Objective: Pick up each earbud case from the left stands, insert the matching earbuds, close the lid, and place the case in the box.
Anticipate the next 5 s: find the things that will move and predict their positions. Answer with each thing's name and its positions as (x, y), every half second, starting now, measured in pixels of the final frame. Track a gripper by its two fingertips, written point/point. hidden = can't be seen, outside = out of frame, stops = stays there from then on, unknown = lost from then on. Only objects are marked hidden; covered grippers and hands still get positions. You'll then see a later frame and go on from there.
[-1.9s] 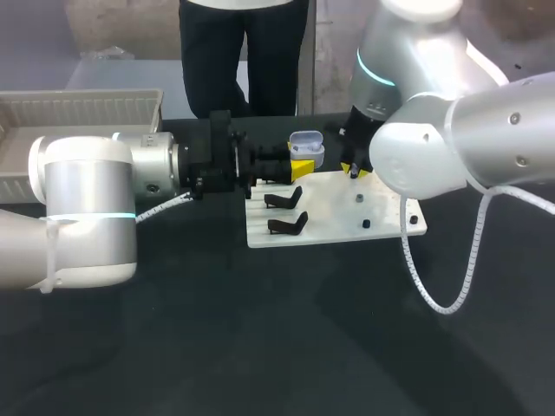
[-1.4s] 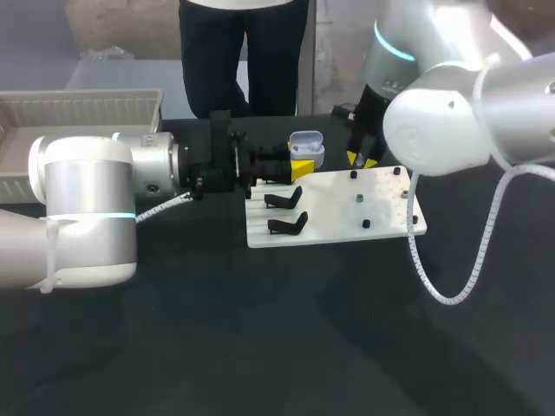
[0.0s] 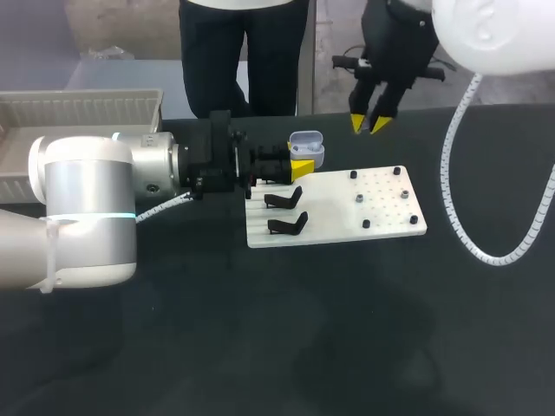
lavender earbud: (366, 125) (337, 130) (314, 134) (303, 135) (301, 135) (302, 136) (304, 145) stops
robot's right gripper: (361, 128)/(371, 129) (330, 137)/(341, 137) (306, 134)/(317, 132) (297, 136)/(307, 134) (296, 135)/(306, 134) (297, 136)/(307, 135) (299, 145)/(308, 143) stops

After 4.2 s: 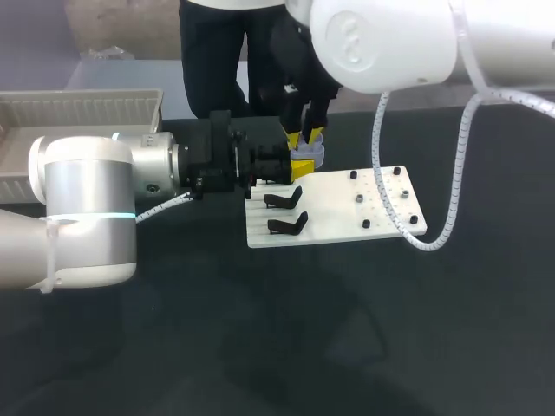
robot's right gripper: (297, 143)/(306, 141) (297, 142)/(307, 140) (298, 143)/(308, 141) (298, 146)/(307, 144) (297, 146)/(307, 144) (297, 148)/(307, 145) (298, 147)/(307, 145) (296, 148)/(310, 144) (289, 121)/(305, 117) (299, 119)/(316, 117) (300, 133)/(318, 131)

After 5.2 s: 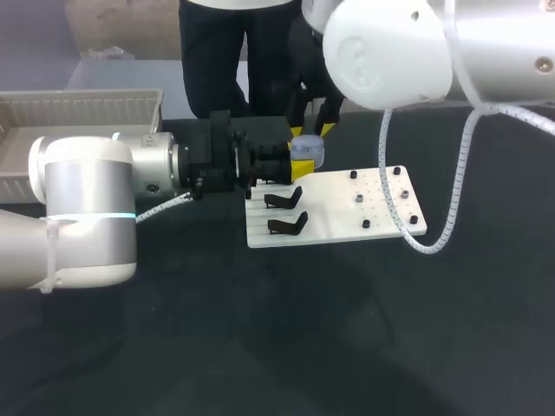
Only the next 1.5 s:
lavender earbud case: (307, 153) (245, 128) (184, 103) (134, 83)
robot's left gripper: (311, 154)/(313, 164) (308, 152)/(310, 161) (222, 94)/(226, 104) (125, 87)/(131, 97)
robot's right gripper: (299, 135)/(318, 133) (301, 120)/(338, 123) (321, 137)/(371, 153) (313, 141)/(362, 160)

